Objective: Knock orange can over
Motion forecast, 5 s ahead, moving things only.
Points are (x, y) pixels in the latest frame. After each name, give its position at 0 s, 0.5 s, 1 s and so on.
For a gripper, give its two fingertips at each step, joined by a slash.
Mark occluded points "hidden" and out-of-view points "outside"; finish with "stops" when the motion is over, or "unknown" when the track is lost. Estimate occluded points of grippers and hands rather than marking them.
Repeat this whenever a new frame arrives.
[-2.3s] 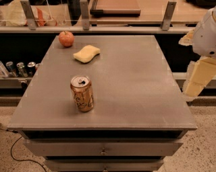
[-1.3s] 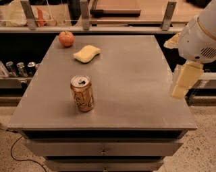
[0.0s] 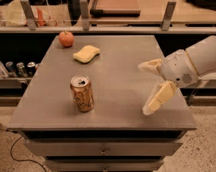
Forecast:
robot gripper: (145, 112)/(139, 67) (143, 112)/(138, 66) (138, 111)/(136, 67) (132, 109)/(133, 68) (130, 109)/(132, 68) (122, 115)/(122, 72) (114, 121)/(112, 77) (106, 123)/(106, 77) (99, 124)/(101, 76) (93, 124)/(96, 77) (89, 123)/(93, 76)

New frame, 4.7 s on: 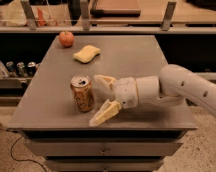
orange can: (82, 94) (82, 94) (82, 94) (82, 95) (82, 94) (81, 90) (78, 81) (76, 74) (78, 71) (83, 70) (87, 71)
robot gripper: (91, 124)/(94, 77) (88, 123)/(92, 76) (84, 117)/(89, 79) (81, 110)/(85, 85) (79, 106)/(84, 87) (78, 102)/(83, 83) (76, 94)/(80, 73) (76, 88)/(78, 67) (81, 84)/(79, 64) (89, 81)/(83, 62) (95, 81)/(87, 63)

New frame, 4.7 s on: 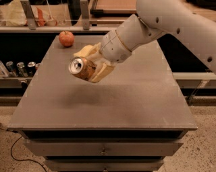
orange can: (84, 70) (88, 71) (89, 74) (90, 77) (89, 79) (89, 81) (89, 85) (88, 88) (87, 90) (86, 92) (87, 94)
robot gripper: (92, 81)/(85, 61) (96, 82)/(88, 63) (99, 83)/(88, 66) (100, 86)/(88, 69) (100, 87)/(88, 71) (100, 89)/(87, 72) (100, 91)/(87, 75) (100, 94)/(86, 78) (99, 96)/(85, 80) (100, 98)/(83, 81) (103, 101)/(78, 77)

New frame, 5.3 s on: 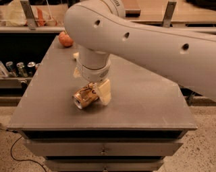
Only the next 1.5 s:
robot gripper: (106, 103)/(75, 75) (111, 105)/(71, 70) stops

